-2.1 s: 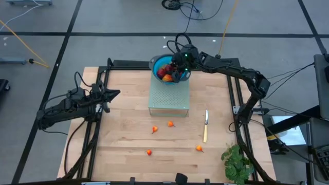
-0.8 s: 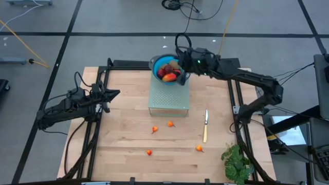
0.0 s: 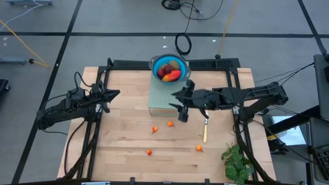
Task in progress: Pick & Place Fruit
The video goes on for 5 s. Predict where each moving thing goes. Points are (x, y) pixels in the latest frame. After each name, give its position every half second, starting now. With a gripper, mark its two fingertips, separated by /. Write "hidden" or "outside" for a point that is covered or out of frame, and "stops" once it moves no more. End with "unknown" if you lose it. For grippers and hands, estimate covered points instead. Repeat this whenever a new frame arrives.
robot's right gripper: (170, 103)/(172, 94) (178, 121)/(179, 116) (191, 140)/(194, 135) (205, 156)/(210, 149) (211, 164)/(216, 158) (207, 160)/(213, 154) (202, 158)/(207, 153) (202, 154)/(207, 148) (199, 153)/(203, 146) (198, 151)/(201, 144) (199, 149)/(201, 146)

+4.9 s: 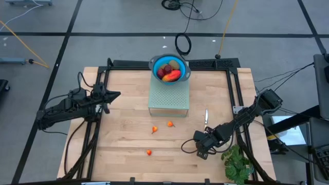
yellow-orange cherry: hidden hidden (190, 145) (188, 143) (184, 137) (177, 112) (177, 86) (184, 65) (188, 53) (183, 54) (177, 62)
robot's right gripper: (199, 150)/(201, 145) (199, 151)/(200, 148) (189, 149)/(189, 146) (188, 148)/(185, 143) (185, 143)/(183, 138) (174, 115)/(174, 112) (176, 85)/(175, 85) (182, 65)/(181, 65) (188, 52)/(189, 51) (181, 55)/(183, 53) (174, 64)/(176, 61)

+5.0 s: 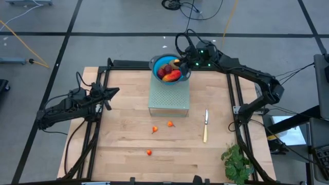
robot's right gripper: (174, 64)/(176, 61) (173, 68)/(174, 65) (174, 66)/(176, 63) (173, 67)/(175, 64) (172, 66)/(175, 62) (171, 67)/(174, 60) (171, 78)/(173, 74) (174, 87)/(174, 87) (176, 100)/(176, 100) (178, 120)/(178, 120) (177, 125)/(177, 125)

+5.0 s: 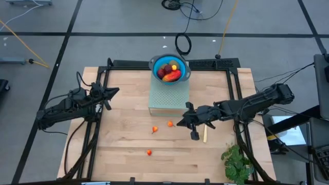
robot's left gripper: (119, 88)/(120, 89) (119, 89)/(120, 89) (120, 90)/(120, 90) (120, 91)/(120, 91) (120, 91)/(120, 91) (121, 93)/(121, 93) (121, 93)/(121, 94) (122, 95)/(122, 96) stops
robot's right gripper: (177, 125)/(177, 125) (175, 127)/(175, 127) (176, 128)/(176, 128) (176, 131)/(176, 131) (173, 139)/(173, 139) (171, 134)/(171, 134) (173, 138)/(173, 138) (172, 131)/(172, 131) (170, 126)/(170, 126) (168, 128)/(171, 126) (167, 128)/(172, 122)

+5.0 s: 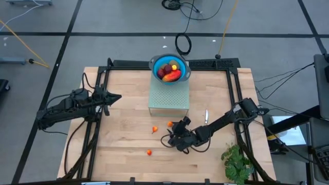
orange-red cherry: (170, 124) (170, 123) (168, 126) (167, 128) (167, 127) (169, 120) (171, 110) (173, 101) (173, 91) (175, 77) (179, 61)
robot's right gripper: (167, 128)/(172, 122) (168, 126)/(172, 121) (167, 128)/(171, 123) (166, 128)/(168, 125) (164, 131)/(166, 127) (168, 123)/(170, 118) (171, 109)/(173, 105) (172, 103)/(173, 98) (172, 93)/(173, 89) (174, 79)/(176, 74) (176, 64)/(179, 60)

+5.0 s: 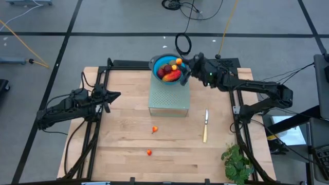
orange-red cherry: (179, 61) (181, 61) (179, 64) (179, 66) (179, 67) (178, 67) (177, 76) stops
robot's right gripper: (176, 64)/(179, 60) (179, 62)/(181, 60) (177, 67)/(179, 65) (177, 69)/(179, 66) (177, 69)/(179, 66) (176, 69)/(179, 67) (176, 70)/(179, 66) (174, 72)/(176, 69) (175, 76)/(175, 75) (182, 83)/(182, 83) (192, 94)/(192, 94)

